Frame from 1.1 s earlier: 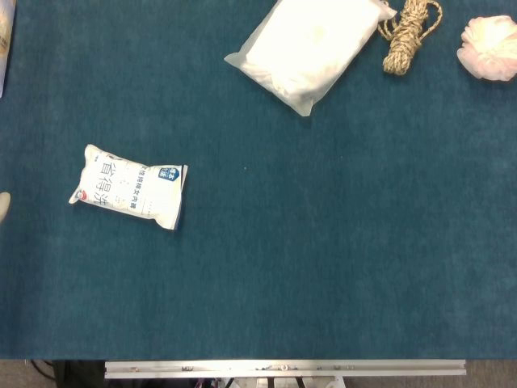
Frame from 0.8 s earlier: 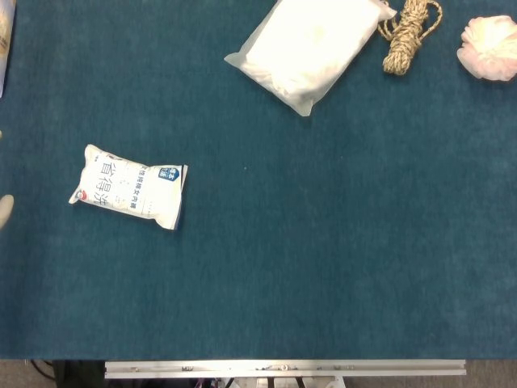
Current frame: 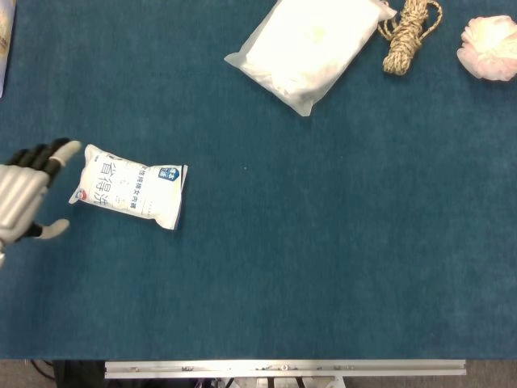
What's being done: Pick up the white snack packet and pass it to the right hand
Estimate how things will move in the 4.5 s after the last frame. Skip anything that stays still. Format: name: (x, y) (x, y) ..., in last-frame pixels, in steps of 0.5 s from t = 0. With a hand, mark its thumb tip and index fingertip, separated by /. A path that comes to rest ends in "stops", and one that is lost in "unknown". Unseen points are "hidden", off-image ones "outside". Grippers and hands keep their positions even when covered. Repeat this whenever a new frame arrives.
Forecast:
white snack packet with blue print: (131, 187) (131, 187) (131, 187) (133, 187) (145, 185) (164, 174) (213, 184) (245, 189) (253, 194) (251, 196)
left robot hand: (66, 222)/(78, 144) (92, 212)/(116, 143) (93, 211)/(122, 148) (100, 208)/(123, 155) (114, 203)/(130, 157) (134, 197)/(149, 150) (181, 210)/(198, 156) (213, 218)/(229, 162) (223, 224)/(239, 167) (227, 228)/(241, 171)
right robot hand: outside outside outside outside outside outside (412, 192)/(382, 122) (326, 209)/(271, 157) (296, 213)/(238, 167) (283, 208)/(237, 172)

